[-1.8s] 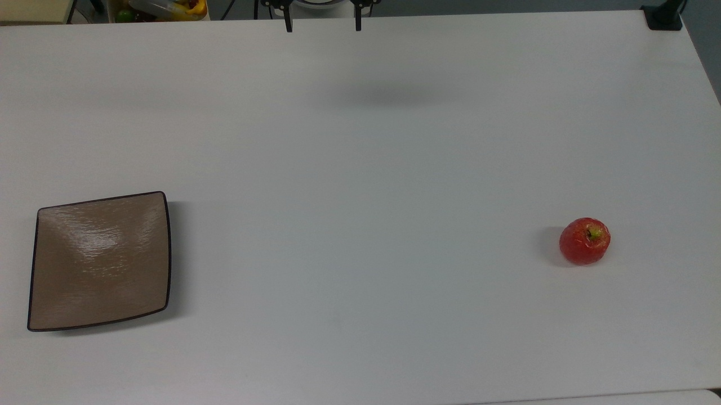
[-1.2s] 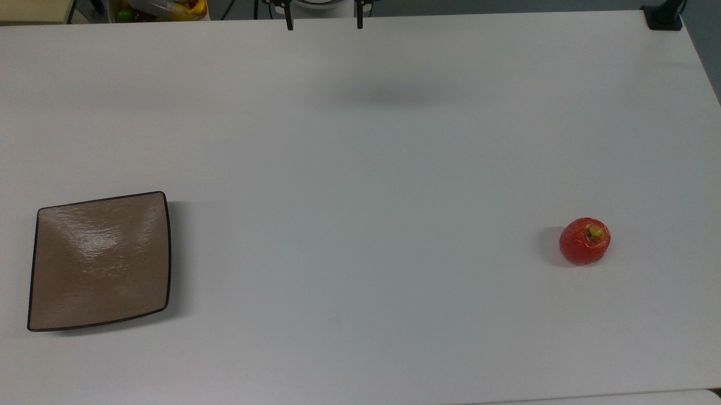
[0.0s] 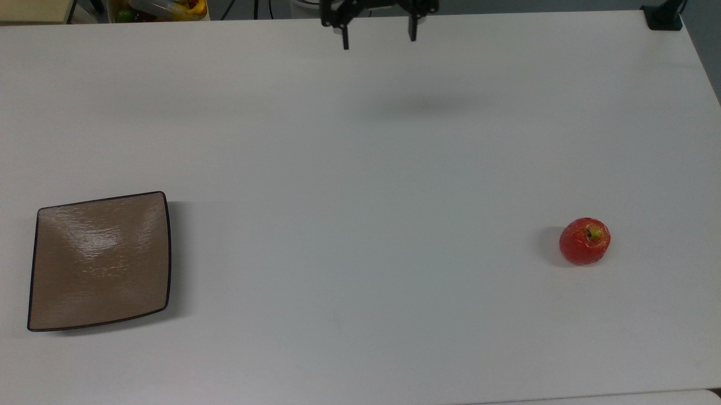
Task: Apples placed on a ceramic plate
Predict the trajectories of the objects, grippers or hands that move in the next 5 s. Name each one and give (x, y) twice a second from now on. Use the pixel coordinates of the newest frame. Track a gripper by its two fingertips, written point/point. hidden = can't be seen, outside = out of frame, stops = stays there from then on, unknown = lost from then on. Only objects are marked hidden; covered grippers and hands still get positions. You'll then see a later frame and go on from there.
red apple: (585, 241) (585, 241) (585, 241) (585, 241) (585, 241) (585, 241) (582, 243) (578, 247) (571, 253) (533, 264) (412, 258)
gripper: (348, 45)/(409, 38) (420, 81)/(482, 71) (489, 135)/(552, 121) (546, 184)/(604, 165) (560, 221)/(611, 202) (571, 235)/(616, 215) (565, 244)/(606, 225) (566, 249)/(595, 236) (561, 252)/(591, 240) (518, 263)/(557, 255) (394, 258)/(442, 258)

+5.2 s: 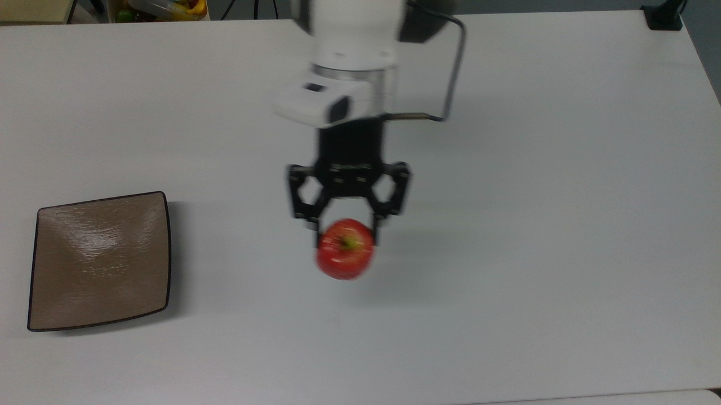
red apple: (345, 249) (189, 230) (94, 229) (69, 248) (83, 262) (95, 266) (101, 269) stops
gripper: (320, 244)/(369, 242) (164, 227)/(215, 223) (63, 223)/(114, 217) (43, 245)/(91, 244) (60, 258)/(103, 258) (74, 261)/(115, 261) (77, 263)/(134, 265) (64, 258)/(125, 262) (39, 181)/(106, 178) (86, 13)/(144, 2) outside

